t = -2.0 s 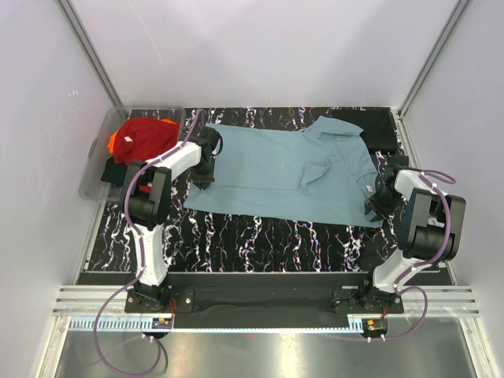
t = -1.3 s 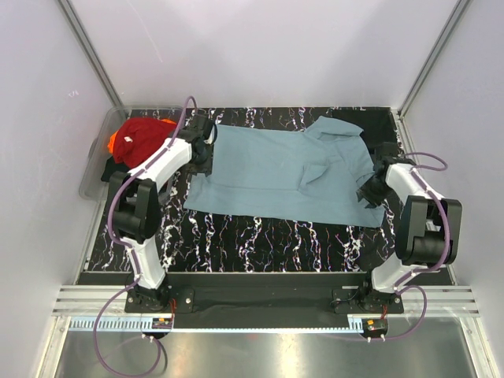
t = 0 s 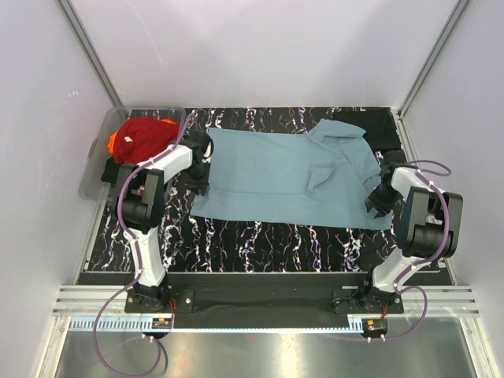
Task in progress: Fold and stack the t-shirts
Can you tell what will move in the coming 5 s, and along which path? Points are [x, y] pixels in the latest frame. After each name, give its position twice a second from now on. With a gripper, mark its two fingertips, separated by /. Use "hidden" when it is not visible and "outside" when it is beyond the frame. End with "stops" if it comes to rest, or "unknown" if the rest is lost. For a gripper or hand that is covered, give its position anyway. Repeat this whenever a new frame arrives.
blue-gray t-shirt: [292, 176] [292, 176] [292, 176] [292, 179] [292, 186] [291, 189] [291, 189] [291, 192] [290, 196] stops
robot's left gripper: [199, 194]/[203, 194] [195, 188]/[198, 188] [201, 179]/[210, 181] [206, 207]/[214, 208] [204, 216]/[214, 217] [192, 217]/[206, 218] [233, 187]/[246, 188] [224, 211]/[239, 212] [216, 221]/[231, 220] [254, 182]/[267, 182] [283, 189]/[294, 190]
robot's right gripper: [370, 212]/[376, 217] [370, 212]/[377, 217] [365, 196]/[371, 202] [352, 212]/[358, 218] [363, 231]/[366, 235] [372, 224]/[376, 228] [351, 190]/[351, 190] [348, 208]/[348, 208] [351, 215]/[352, 215] [343, 170]/[351, 175] [342, 170]/[351, 173]

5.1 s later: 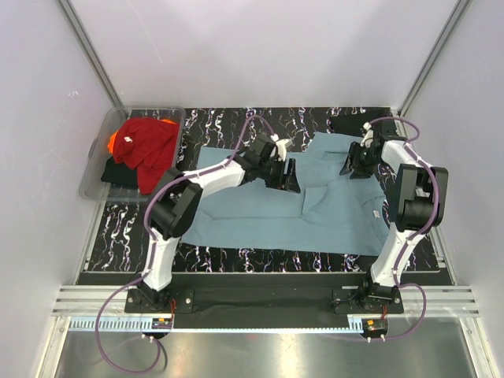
robot's left gripper: [288, 189]/[300, 191] [296, 192]/[306, 194] [303, 192]/[311, 193] [306, 195]/[306, 195] [302, 195]/[302, 195] [302, 194]/[302, 194] [301, 194]/[301, 194] [301, 193]/[301, 193] [299, 189]/[299, 189] [297, 186]/[297, 186] [286, 182]/[293, 182]
robot's right gripper: [341, 174]/[350, 177] [341, 179]/[348, 181] [339, 178]/[346, 180] [342, 177]/[342, 177] [342, 172]/[346, 173] [341, 175]/[347, 176] [341, 179]/[344, 179] [343, 178]/[343, 178] [345, 173]/[345, 173] [345, 173]/[345, 173] [352, 178]/[356, 181]

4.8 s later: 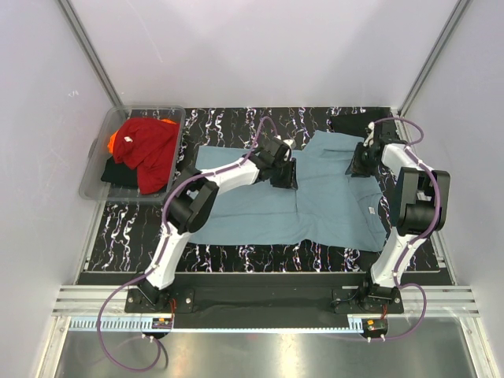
blue-gray t-shirt: [288, 195] [288, 195] [290, 196] [294, 199] [295, 199] [295, 199] [295, 199] [294, 200] [293, 205] stops
robot's left gripper: [291, 187]/[297, 187] [268, 179]/[276, 179] [240, 212]/[249, 211] [217, 210]/[227, 209] [206, 215]/[213, 214] [202, 226]/[211, 224] [190, 225]/[201, 221] [211, 206]/[221, 202] [202, 226]/[212, 222] [207, 172]/[222, 169] [209, 165]/[224, 164]
robot's right gripper: [347, 174]/[351, 175] [353, 211]/[354, 212] [373, 229]/[373, 230] [379, 228]/[380, 229] [379, 223]/[380, 223] [380, 225]/[382, 226] [374, 222]/[376, 224] [351, 214]/[353, 216] [353, 231]/[355, 232] [356, 168]/[365, 173] [365, 146]/[373, 151]

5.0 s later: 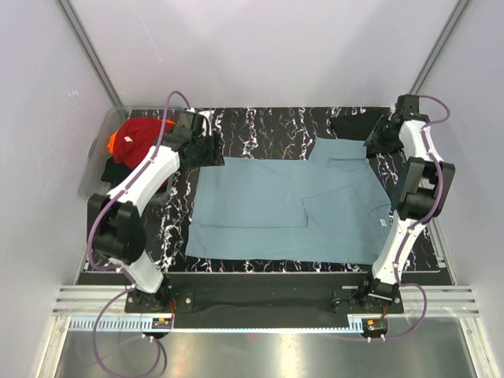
robot's left gripper: [208, 164]/[223, 163] [204, 158]/[218, 159] [205, 159]/[218, 160] [204, 153]/[217, 155] [198, 150]/[210, 151] [203, 154]/[214, 157] [201, 153]/[211, 159] [203, 156]/[211, 161] [209, 159]/[209, 159] [206, 157]/[206, 157] [201, 162]/[201, 162]
robot's right gripper: [365, 146]/[373, 150] [365, 140]/[371, 143] [363, 146]/[368, 148] [364, 145]/[368, 146] [362, 141]/[365, 143] [363, 142]/[363, 142] [362, 134]/[362, 134] [358, 136]/[358, 136] [359, 135]/[359, 135] [363, 134]/[363, 134] [375, 143]/[375, 143]

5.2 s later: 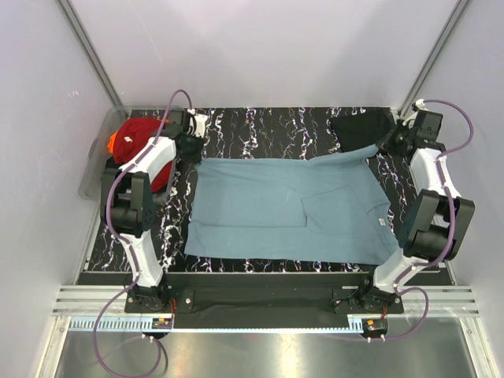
blue-gray t-shirt: [292, 209] [292, 213] [293, 218] [293, 221] [293, 222] [293, 223] [293, 224] [293, 224] [293, 223] [292, 220] [295, 217]
robot's left gripper: [200, 161]/[200, 161] [202, 169]/[202, 169] [197, 178]/[197, 178] [198, 187]/[198, 187] [197, 196]/[197, 196] [194, 195]/[194, 195] [190, 201]/[194, 202] [196, 186]/[202, 186] [206, 207]/[211, 208] [200, 201]/[206, 202] [202, 182]/[210, 182]
robot's right gripper: [378, 145]/[378, 145] [389, 157]/[389, 157] [390, 176]/[390, 176] [390, 187]/[390, 187] [387, 211]/[387, 211] [389, 213]/[389, 213] [386, 215]/[388, 219] [377, 194]/[378, 197] [353, 197]/[355, 199] [361, 203]/[363, 205] [367, 191]/[371, 194]

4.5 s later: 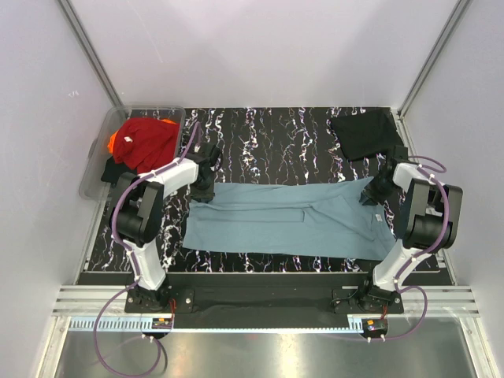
blue-gray t-shirt: [292, 220] [295, 217] [298, 214] stops
robot's left gripper: [201, 201]/[206, 201] [202, 180]/[210, 180] [208, 199]/[216, 200] [206, 202]/[214, 203] [205, 200]/[214, 202] [212, 187]/[222, 189] [236, 193]/[246, 193] [282, 215]/[291, 216] [311, 219]/[319, 219] [317, 224]/[324, 225] [320, 224]/[324, 225]
robot's right gripper: [362, 202]/[364, 204] [367, 190]/[371, 194] [351, 186]/[357, 190] [346, 188]/[354, 191] [346, 187]/[349, 188] [343, 183]/[343, 183] [333, 215]/[333, 215] [356, 203]/[363, 210] [376, 227]/[379, 232] [371, 230]/[374, 237] [374, 232]/[378, 240]

